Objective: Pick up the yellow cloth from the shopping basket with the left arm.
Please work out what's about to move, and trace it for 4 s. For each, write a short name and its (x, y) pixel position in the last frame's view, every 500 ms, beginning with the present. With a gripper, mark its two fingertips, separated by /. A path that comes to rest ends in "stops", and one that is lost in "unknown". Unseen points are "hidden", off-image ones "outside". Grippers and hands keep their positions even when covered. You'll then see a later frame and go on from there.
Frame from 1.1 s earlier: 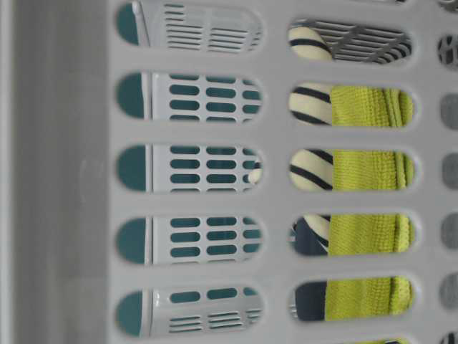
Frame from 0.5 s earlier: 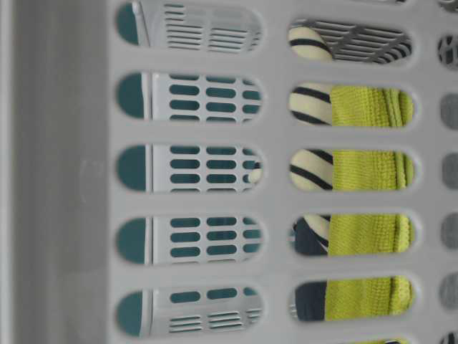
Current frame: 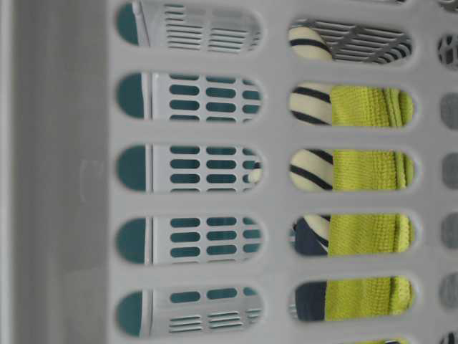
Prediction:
yellow cloth: (371, 209) (371, 209) (372, 210) (374, 210) (298, 210) hidden hidden hidden hidden
black robot gripper: outside (139, 236)/(108, 204) (300, 221)/(266, 203) (397, 221)/(372, 203) (313, 219)/(305, 204) outside outside outside outside

